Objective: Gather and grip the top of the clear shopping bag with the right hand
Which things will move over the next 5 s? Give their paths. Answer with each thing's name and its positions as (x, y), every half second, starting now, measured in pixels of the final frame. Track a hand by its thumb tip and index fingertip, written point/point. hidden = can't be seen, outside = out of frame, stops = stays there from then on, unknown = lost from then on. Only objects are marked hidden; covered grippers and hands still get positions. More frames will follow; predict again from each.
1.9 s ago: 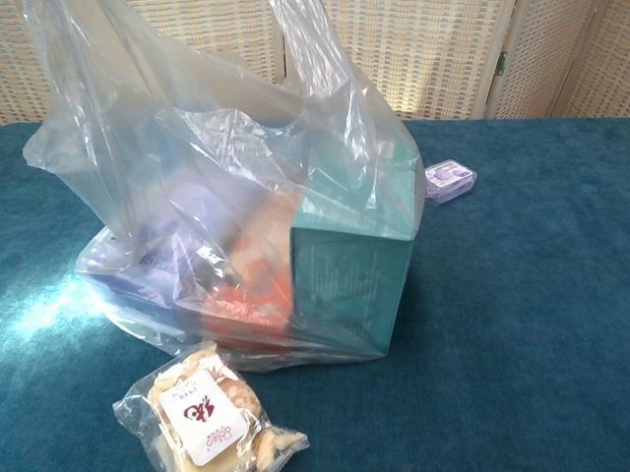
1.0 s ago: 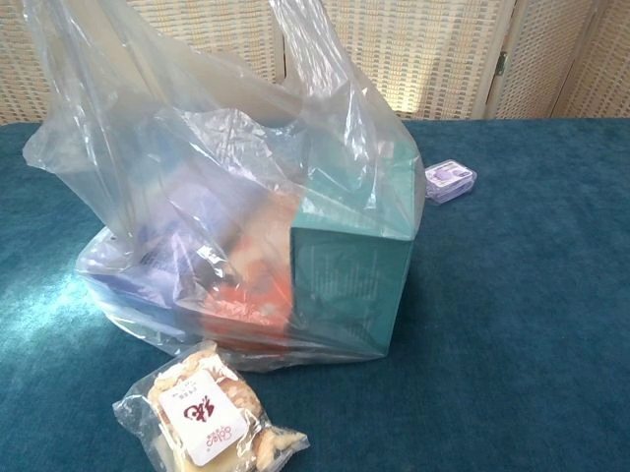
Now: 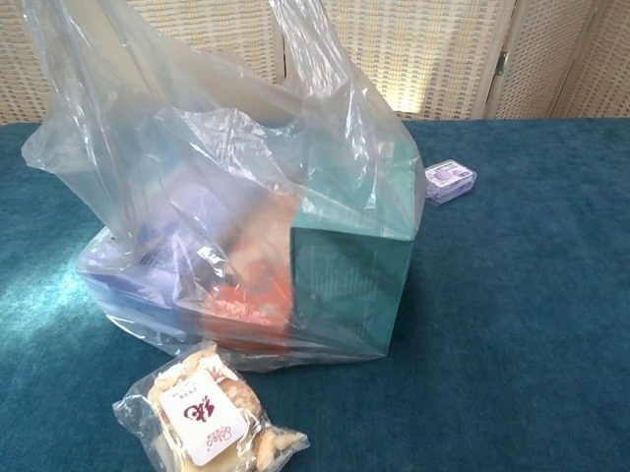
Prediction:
clear plastic shopping bag with boxes: (236, 197) (240, 198) (244, 199) (238, 194) (234, 192) (234, 192) (237, 193) (235, 190) (236, 185) stops
black five-fingered robot hand: outside outside outside outside outside outside outside (628, 224)/(588, 69) (563, 208)/(469, 58) (487, 180)/(388, 50) (401, 145)/(318, 25)

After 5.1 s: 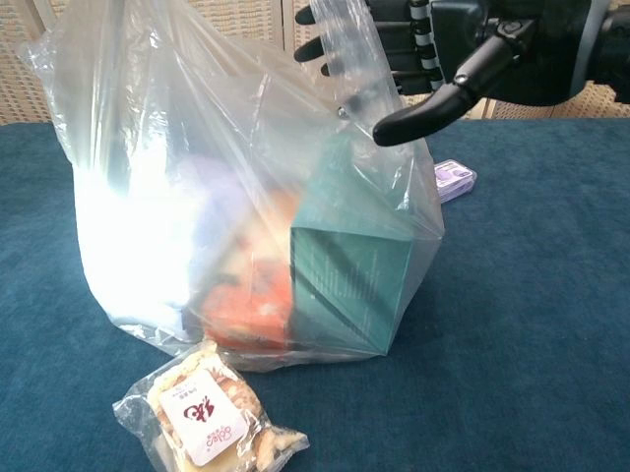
clear plastic shopping bag with boxes: (238, 184) (237, 186) (235, 185) (233, 184) (229, 183) (228, 182) (230, 181) (224, 183) (222, 181) (230, 189) (236, 196)
black five-fingered robot hand: (376, 136)/(297, 17) (324, 99)/(278, 12) (302, 88)/(247, 27) (311, 101)/(230, 25) (293, 95)/(219, 16) (314, 26)/(248, 0) (364, 0)/(300, 0) (263, 43)/(192, 0) (238, 51)/(169, 0) (238, 34)/(166, 0) (236, 21)/(164, 0)

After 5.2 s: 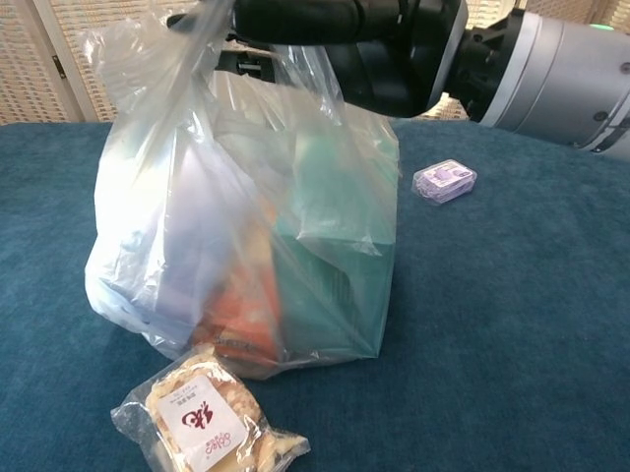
clear plastic shopping bag with boxes: (239, 199) (244, 206) (247, 208) (247, 210) (248, 210) (250, 209) (253, 207) (256, 200) (280, 185) (309, 167) (219, 133)
black five-fingered robot hand: (235, 18)/(162, 0) (226, 13)/(150, 0) (223, 23)/(126, 12) (226, 34)/(165, 13) (225, 23)/(201, 5) (239, 4)/(231, 0) (258, 0)/(252, 0) (268, 0)/(262, 0) outside outside outside

